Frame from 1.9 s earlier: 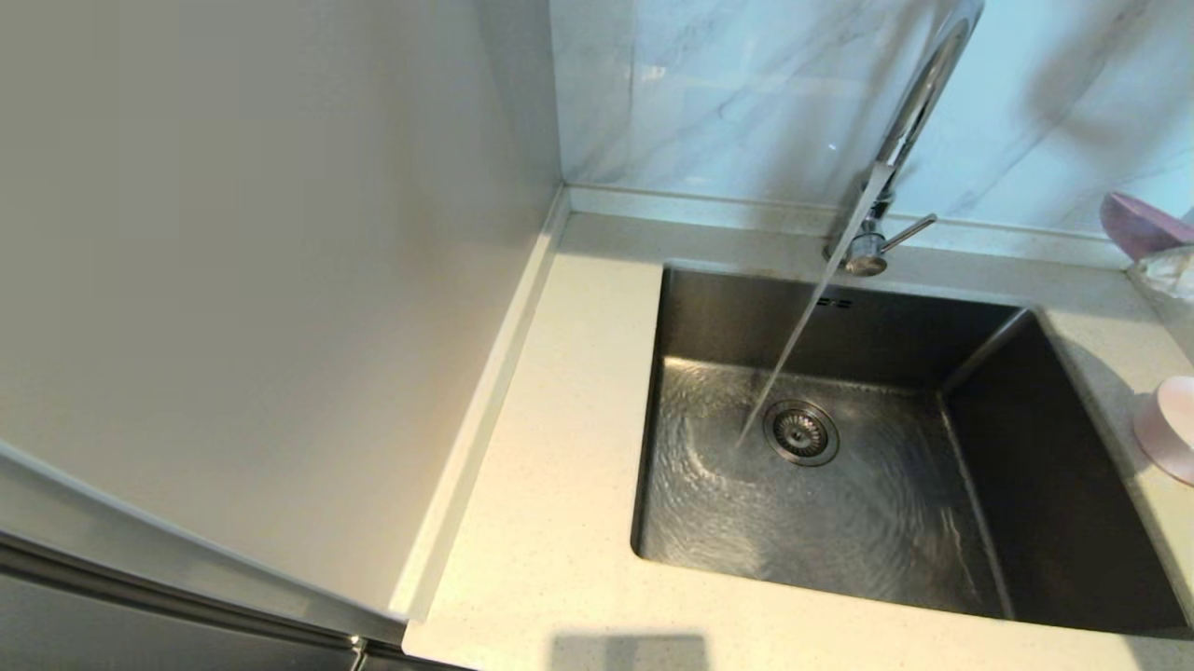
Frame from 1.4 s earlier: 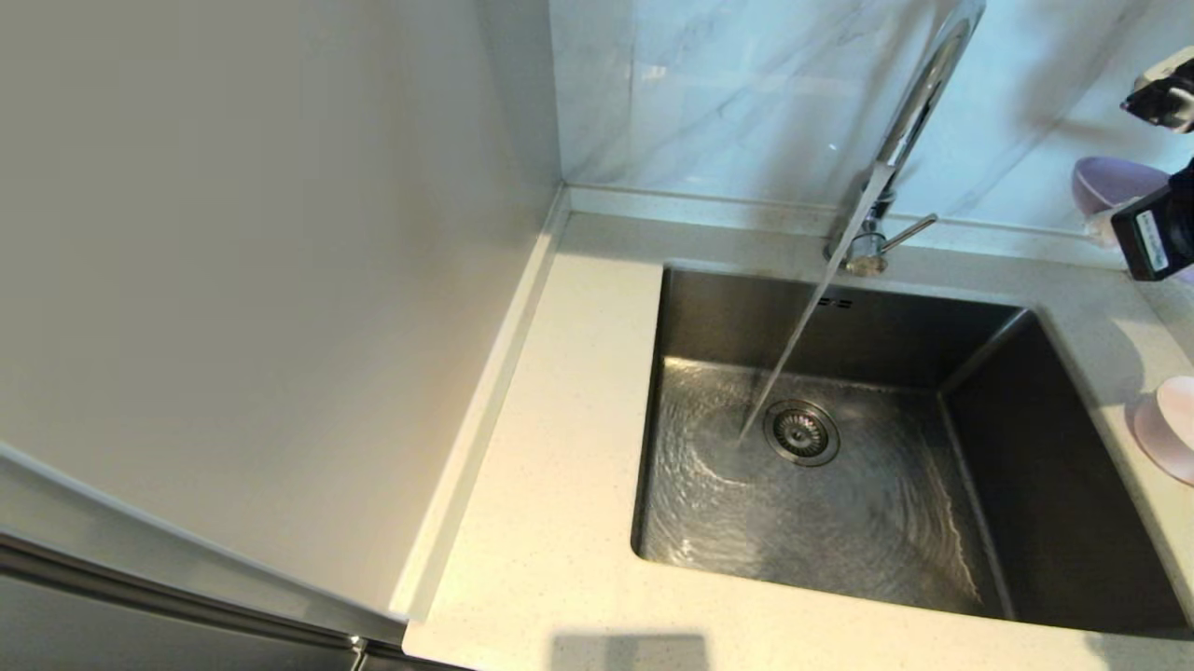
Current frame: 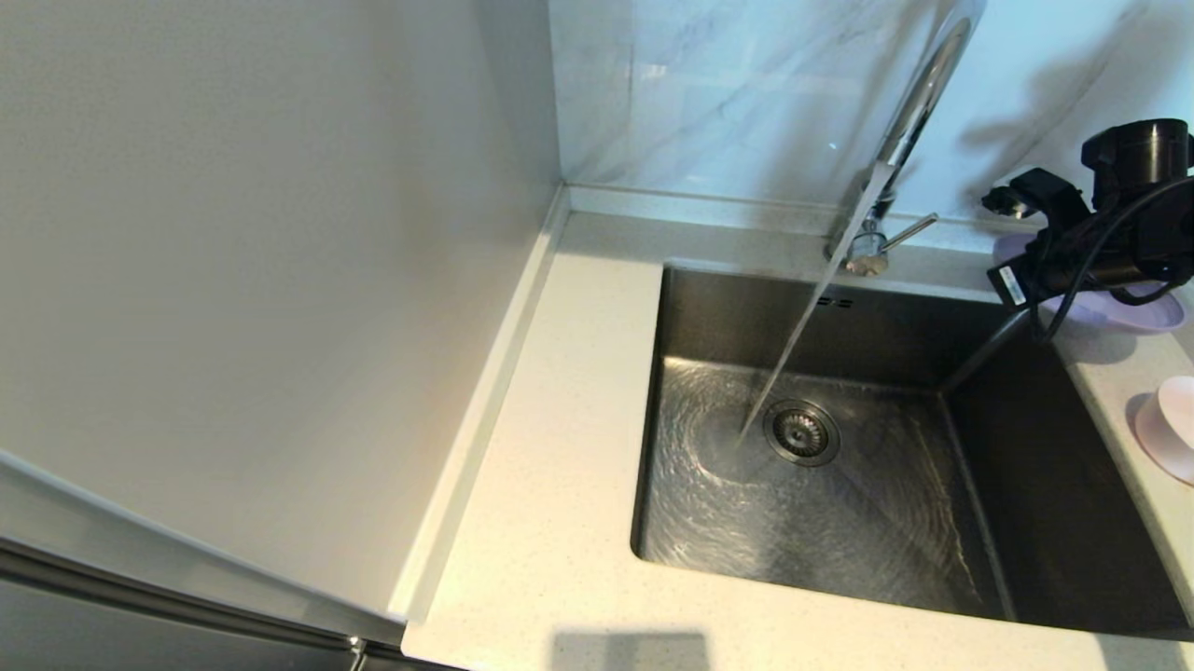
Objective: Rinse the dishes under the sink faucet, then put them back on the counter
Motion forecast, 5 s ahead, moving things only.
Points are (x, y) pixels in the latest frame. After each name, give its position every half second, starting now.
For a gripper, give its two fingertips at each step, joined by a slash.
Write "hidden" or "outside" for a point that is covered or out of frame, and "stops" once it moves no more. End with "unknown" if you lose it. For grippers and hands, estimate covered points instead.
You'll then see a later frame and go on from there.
purple plate: (1090, 285) (1100, 292) (1110, 299) (1117, 308) (1116, 319) stops
robot's right gripper: (1007, 260)/(1010, 259) (1016, 266)/(1019, 265) (1033, 274)/(1036, 273) (1038, 282)/(1062, 272) (1025, 281)/(1086, 256) (1051, 254)/(1135, 227) (1109, 247)/(1135, 239) (1051, 271)/(1053, 271) (974, 255)/(974, 256) (938, 222)/(938, 224) (933, 227)/(933, 228)

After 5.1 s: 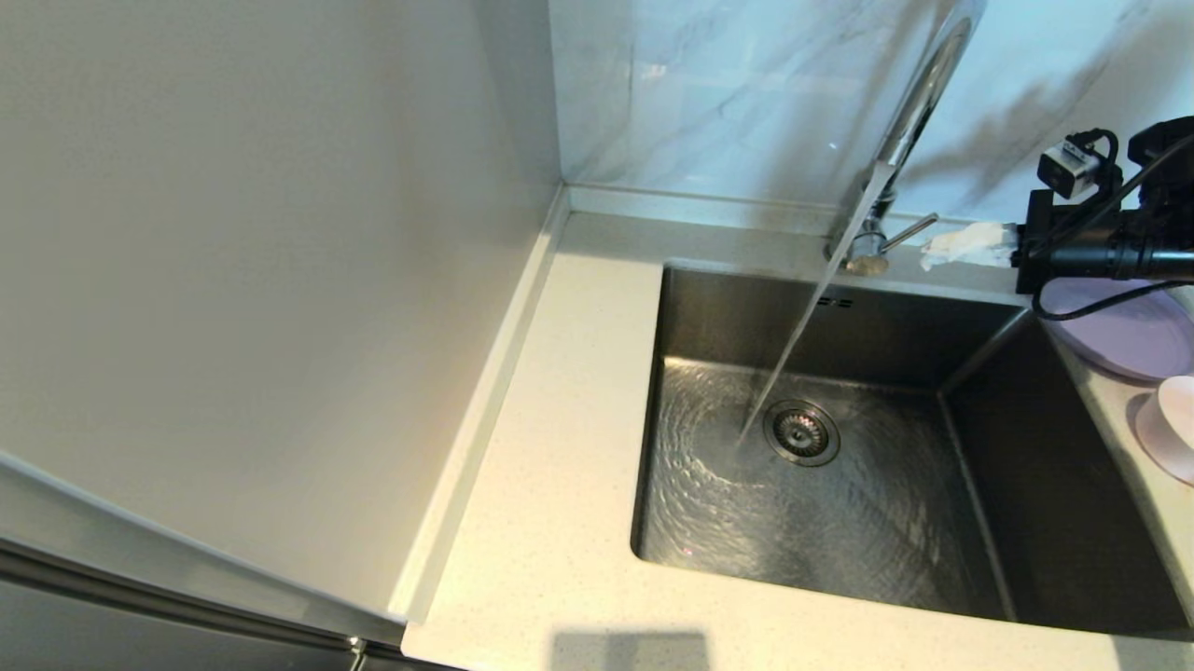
robot's right gripper: (932, 226)/(932, 228) (929, 220)/(930, 221) (933, 199)/(933, 200) (936, 183)/(937, 184) (938, 177)/(939, 178) (973, 158)/(973, 159) (1116, 199)/(1118, 200) outside outside stops

